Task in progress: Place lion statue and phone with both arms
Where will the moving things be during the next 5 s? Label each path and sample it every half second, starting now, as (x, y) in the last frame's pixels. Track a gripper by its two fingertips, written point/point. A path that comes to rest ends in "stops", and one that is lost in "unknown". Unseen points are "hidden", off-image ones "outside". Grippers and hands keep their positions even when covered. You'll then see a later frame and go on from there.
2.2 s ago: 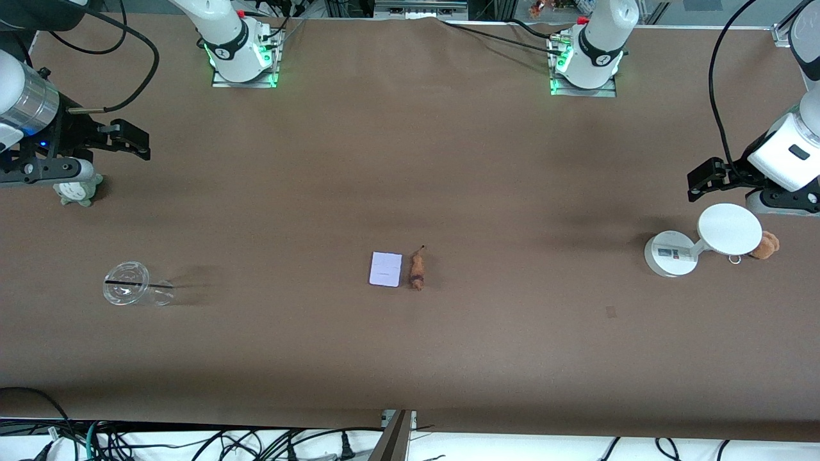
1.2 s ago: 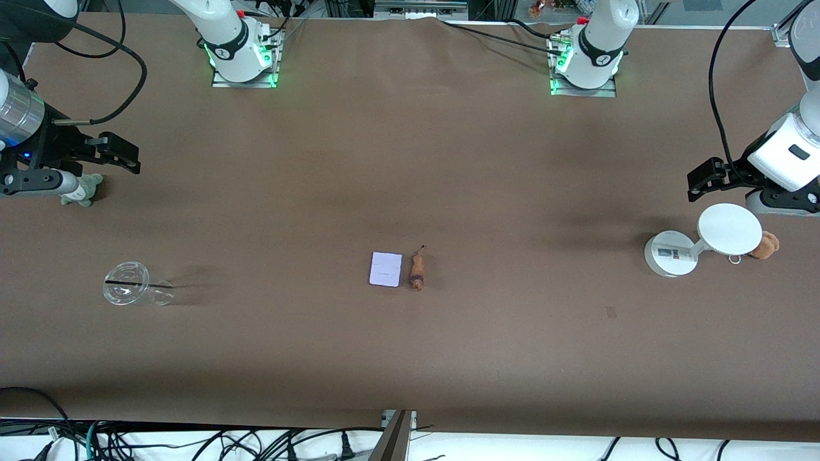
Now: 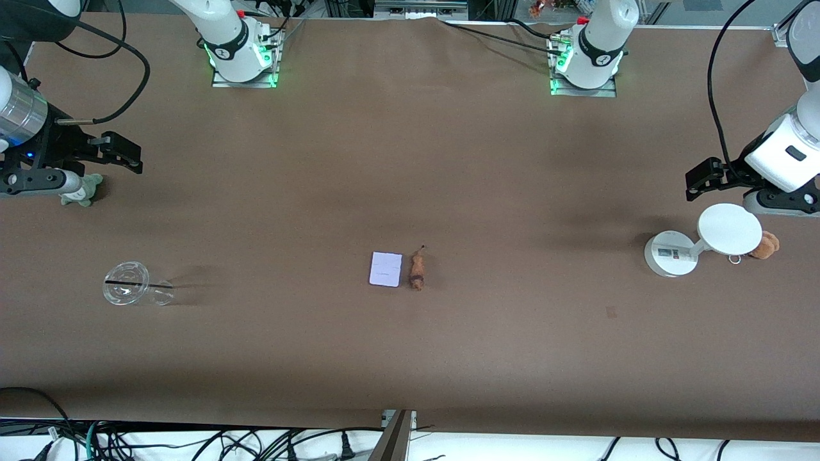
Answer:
brown lion statue: (418, 269) (418, 269) (418, 269) (418, 269) (418, 269) (418, 269) hidden hidden (444, 287) (491, 303) (554, 287)
robot's left gripper: (689, 196)/(742, 200) (689, 195)/(742, 198) (682, 194)/(734, 196) (615, 212)/(660, 209) (533, 244)/(574, 238) (450, 266)/(487, 257) (401, 279)/(435, 271) (406, 278)/(425, 274) (433, 298)/(447, 297) (479, 308)/(494, 307) (553, 294)/(567, 294)
robot's right gripper: (86, 172)/(139, 170) (86, 172)/(139, 170) (86, 172)/(139, 170) (90, 174)/(142, 171) (117, 204)/(165, 201) (151, 234)/(195, 231) (215, 260)/(255, 260) (284, 270)/(321, 272) (316, 270)/(351, 274) (342, 267)/(375, 270) (363, 263)/(396, 268)

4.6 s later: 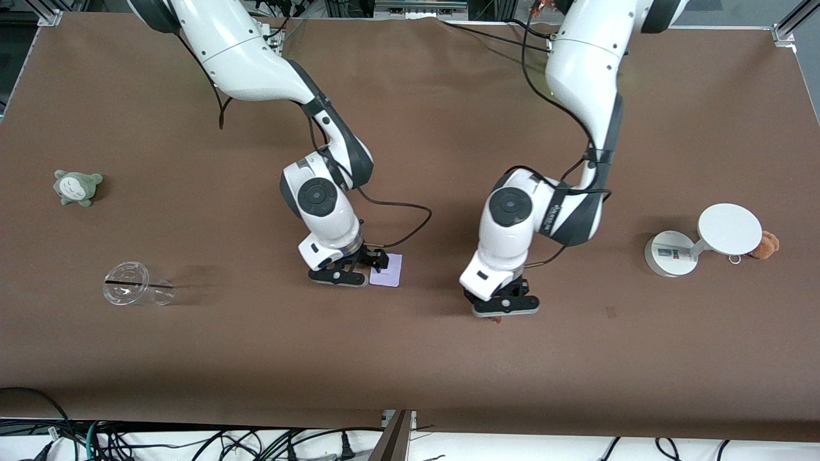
lavender folded phone: (386, 269) (386, 269) (386, 269) (358, 281) (306, 299) (238, 301) (220, 297) (209, 294) stops
brown lion statue: (496, 303) (561, 285) (600, 271) stops
robot's left gripper: (485, 308)/(499, 307) (558, 291)/(572, 291) (591, 277)/(604, 277) (598, 277)/(612, 278) (593, 273)/(626, 274) (600, 251)/(639, 253) (630, 213)/(674, 214) (676, 164)/(728, 165) (698, 127)/(756, 128) (716, 120)/(774, 118) (723, 121)/(780, 119)
robot's right gripper: (345, 266)/(378, 270) (365, 262)/(398, 268) (370, 264)/(402, 270) (366, 270)/(393, 275) (286, 294)/(317, 295) (217, 299)/(249, 296) (205, 293)/(236, 290) (188, 293)/(218, 291) (183, 294)/(218, 291) (149, 284)/(191, 281) (121, 227)/(169, 222)

